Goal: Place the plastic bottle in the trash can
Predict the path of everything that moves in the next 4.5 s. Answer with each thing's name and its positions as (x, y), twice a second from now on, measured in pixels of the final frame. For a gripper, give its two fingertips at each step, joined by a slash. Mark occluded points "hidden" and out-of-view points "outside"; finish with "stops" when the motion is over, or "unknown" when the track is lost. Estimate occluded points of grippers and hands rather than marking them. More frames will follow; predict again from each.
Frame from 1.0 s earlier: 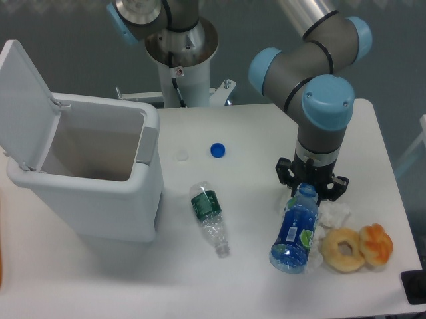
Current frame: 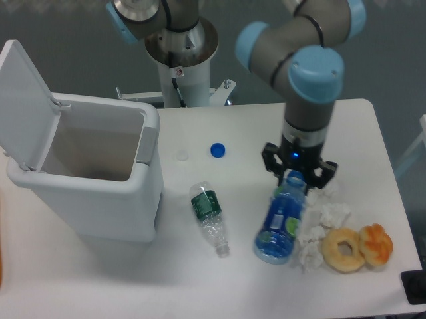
blue plastic bottle: (282, 219) (216, 191) (152, 161) (100, 155) (65, 163) (63, 166) (101, 160) hidden hidden hidden
gripper: (305, 191)/(289, 186) (238, 168)/(221, 162) (187, 130)/(168, 125) (120, 133)/(98, 126) (103, 144)/(82, 136) (104, 147)/(81, 137) (116, 146)/(72, 127) (116, 145)/(71, 125) (196, 145)/(149, 132) (291, 165)/(251, 147)

